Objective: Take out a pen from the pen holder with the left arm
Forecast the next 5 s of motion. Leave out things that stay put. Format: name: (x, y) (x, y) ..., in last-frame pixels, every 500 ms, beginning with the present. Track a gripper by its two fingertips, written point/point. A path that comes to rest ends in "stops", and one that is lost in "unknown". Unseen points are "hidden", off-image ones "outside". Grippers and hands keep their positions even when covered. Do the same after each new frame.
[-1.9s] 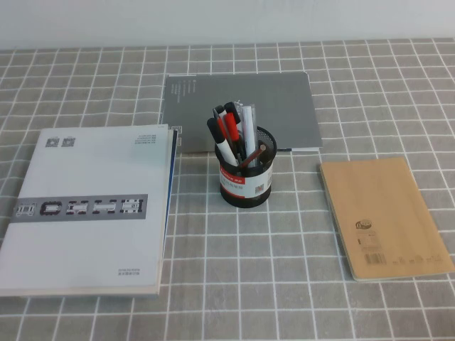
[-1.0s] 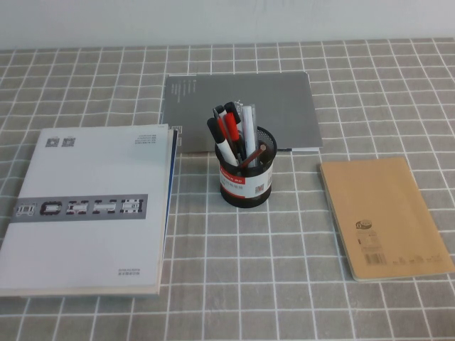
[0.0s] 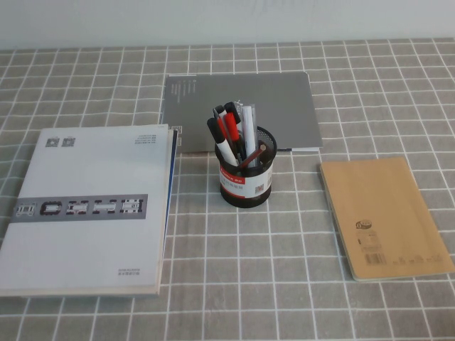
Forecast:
black robot gripper: outside outside outside (92, 192)/(80, 139) (125, 183)/(105, 148) (179, 186)/(176, 142) (217, 150)/(190, 132) (221, 134)/(195, 125) (220, 127)/(202, 120) (220, 128)/(209, 122) (223, 125)/(210, 120)

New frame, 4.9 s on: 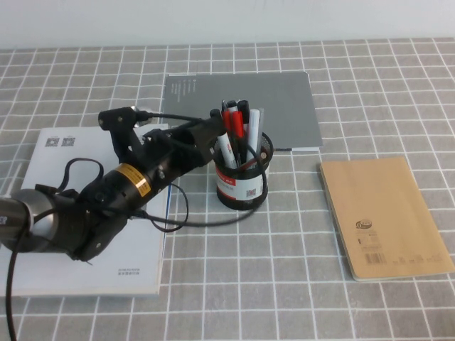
white marker with black cap: (227, 151) (227, 151) (227, 151) (230, 151) (232, 150) (234, 146) (220, 113) (186, 81) (168, 206) (191, 264) (198, 265)
black robot gripper: (223, 126)/(210, 121) (224, 124)/(209, 118) (225, 122)/(209, 116) (228, 118)/(215, 112) (231, 115)/(221, 109) (233, 104)/(225, 99) (230, 73)/(218, 65) (182, 30)/(173, 17) (191, 173)/(186, 145) (205, 214)/(204, 198) (209, 218)/(209, 199)

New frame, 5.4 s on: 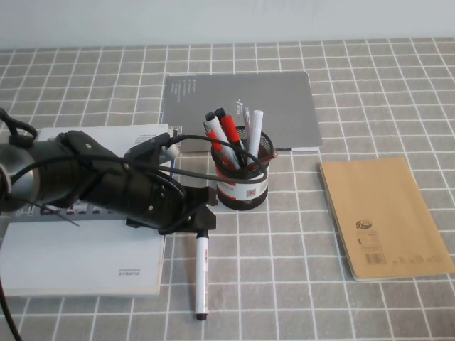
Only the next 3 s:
white marker with black cap: (203, 266) (231, 268) stops
black robot gripper: (213, 222)/(213, 200) (210, 197)/(209, 180) (162, 222)/(156, 185) (114, 287)/(108, 229) (96, 325)/(91, 264) outside outside

